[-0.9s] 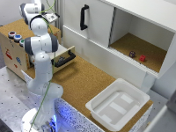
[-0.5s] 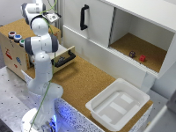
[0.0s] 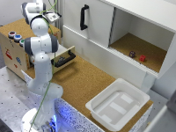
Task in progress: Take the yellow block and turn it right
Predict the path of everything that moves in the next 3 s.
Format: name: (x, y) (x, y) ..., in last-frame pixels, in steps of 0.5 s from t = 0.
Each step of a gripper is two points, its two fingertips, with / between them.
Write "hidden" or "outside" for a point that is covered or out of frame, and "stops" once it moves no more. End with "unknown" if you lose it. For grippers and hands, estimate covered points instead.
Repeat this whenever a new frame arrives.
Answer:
gripper: (43, 29)/(40, 31) (44, 29)/(41, 30) (44, 29)/(40, 29) (44, 30)/(41, 28) (44, 31)/(42, 29) (44, 30)/(41, 28) (44, 27)/(36, 23)

